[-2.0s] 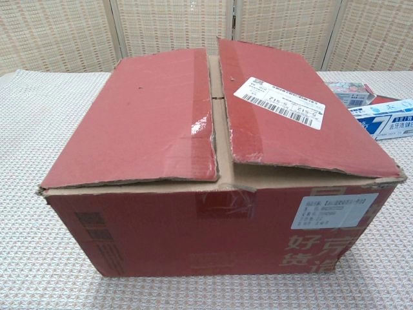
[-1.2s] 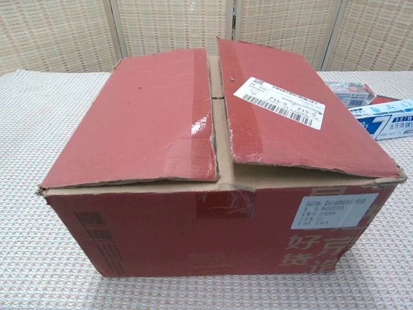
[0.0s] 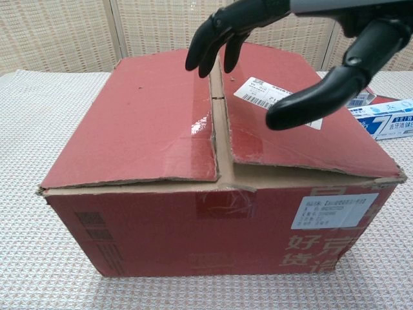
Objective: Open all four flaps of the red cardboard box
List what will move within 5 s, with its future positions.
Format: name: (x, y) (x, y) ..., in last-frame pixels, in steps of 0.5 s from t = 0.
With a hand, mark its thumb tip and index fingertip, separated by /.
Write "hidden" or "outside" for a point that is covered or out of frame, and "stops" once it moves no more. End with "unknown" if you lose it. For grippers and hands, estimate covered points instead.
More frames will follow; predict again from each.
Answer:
left robot hand: outside outside outside outside outside outside (35, 0)/(87, 17) (126, 20)/(212, 56) (209, 100)/(245, 108) (213, 119)/(227, 123) (180, 94)/(196, 104)
right robot hand: (268, 121)/(189, 68) (206, 150)/(172, 109) (210, 152)/(212, 126) (235, 96)/(245, 79) outside outside outside outside outside outside outside

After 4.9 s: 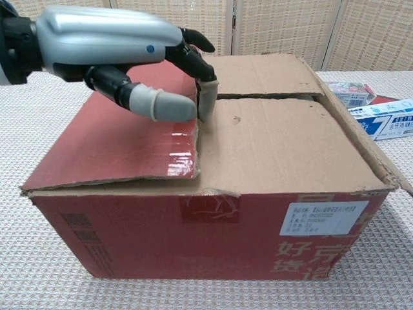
left robot hand: (196, 111)/(205, 121) (119, 24)/(158, 34) outside outside (0, 50)/(30, 28) (0, 55)/(17, 34) (0, 54)/(15, 33) (0, 51)/(10, 29) outside (4, 43)/(26, 21) (19, 40)/(72, 24)
right robot hand: outside outside outside outside (412, 61)/(400, 7) (338, 90)/(291, 1) (278, 98)/(246, 17) (279, 52)/(257, 4) outside outside outside

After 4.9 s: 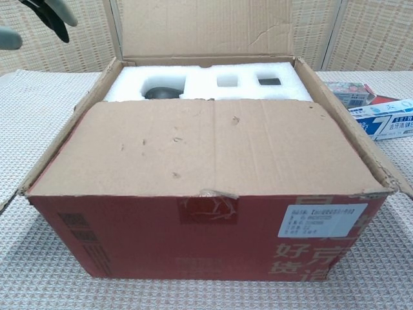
red cardboard box: (208, 165) (208, 165) (208, 165) (208, 165) (208, 165) (208, 167) (207, 169) (206, 170) (206, 178) stops
left robot hand: (21, 41)/(75, 25) (13, 33)/(57, 23) (4, 40)/(32, 28) (0, 53)/(19, 37) (0, 61)/(16, 45) (0, 62)/(14, 46) (0, 54)/(10, 36) outside outside outside outside
right robot hand: outside (367, 62)/(329, 0) (359, 103)/(302, 28) (336, 86)/(272, 49) (294, 78)/(245, 70) (320, 28)/(252, 53) (410, 16)/(361, 16) outside (412, 39)/(369, 1) outside outside

